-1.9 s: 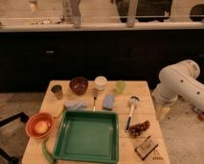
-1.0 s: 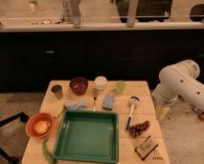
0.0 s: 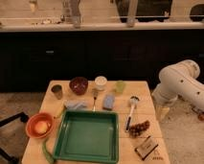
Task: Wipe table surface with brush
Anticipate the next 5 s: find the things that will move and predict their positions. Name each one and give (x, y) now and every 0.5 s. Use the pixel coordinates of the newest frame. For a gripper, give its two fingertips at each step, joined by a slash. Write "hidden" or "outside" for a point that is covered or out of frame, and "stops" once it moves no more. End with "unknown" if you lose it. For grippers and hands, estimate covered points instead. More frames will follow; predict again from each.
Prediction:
robot's right gripper: (158, 119)/(152, 96) (158, 119)/(152, 96) (158, 119)/(152, 96) (158, 119)/(152, 96) (158, 119)/(152, 96) (158, 119)/(153, 95) (162, 118)/(151, 96) (158, 118)/(142, 99) (152, 120)/(133, 107) (151, 121)/(130, 109) (151, 121)/(131, 109)

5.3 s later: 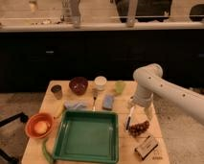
robot's right gripper: (149, 120)/(128, 109) (145, 117)/(123, 109) (142, 116)/(121, 111) (141, 117)/(120, 114) (141, 120)/(120, 117) (141, 121)/(121, 116) (139, 121)/(120, 116) (137, 121)/(118, 117) (137, 121)/(117, 118) (133, 121)/(121, 119) (128, 118)/(127, 118)

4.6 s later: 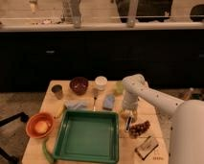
white dish brush: (132, 113) (132, 112) (132, 112) (130, 111) (130, 108) (133, 103) (131, 100) (132, 103) (136, 105) (134, 101) (132, 102)
robot's right gripper: (131, 120)/(122, 119) (129, 118)/(128, 118) (129, 118)/(127, 118) (127, 116)/(126, 116) (127, 114)/(125, 114) (132, 111)/(130, 110) (131, 107)/(129, 107) (130, 112)/(128, 112) (137, 114)/(136, 113) (134, 109)/(132, 109) (131, 110)/(129, 110)

